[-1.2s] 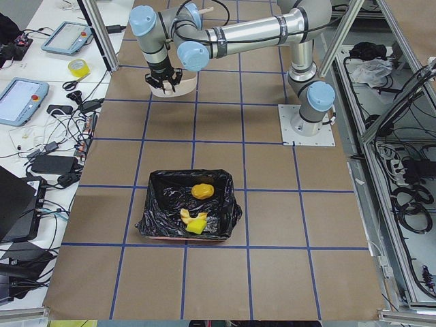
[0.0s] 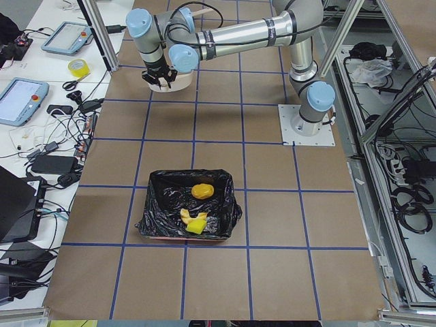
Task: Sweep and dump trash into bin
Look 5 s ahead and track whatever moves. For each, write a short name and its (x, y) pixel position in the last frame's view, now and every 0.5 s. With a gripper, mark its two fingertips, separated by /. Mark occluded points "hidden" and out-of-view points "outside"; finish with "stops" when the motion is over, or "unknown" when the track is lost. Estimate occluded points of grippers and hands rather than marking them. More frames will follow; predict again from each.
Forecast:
beige dustpan: (170, 80) (168, 81) (166, 82) (165, 84) (164, 88) stops
robot's left gripper: (163, 88)/(170, 87) (160, 88)/(167, 87) (157, 90)/(164, 89) (155, 93)/(162, 92) (152, 98)/(159, 98) stops

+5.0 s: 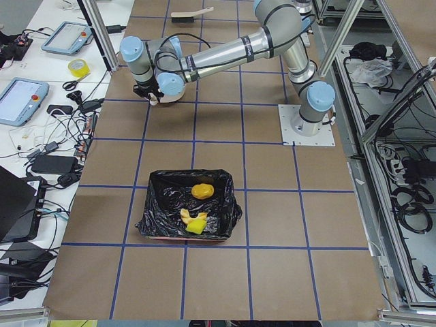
beige dustpan: (163, 91) (165, 93) (166, 96) (167, 98) stops
robot's left gripper: (152, 101)/(159, 101) (153, 104)/(160, 104) (157, 107)/(163, 107) (156, 107)/(163, 106) (156, 106)/(164, 106) (152, 104)/(167, 103) (154, 85)/(171, 80) (169, 68)/(184, 58) (186, 54)/(196, 41) (205, 48)/(210, 35) (211, 48)/(212, 35)

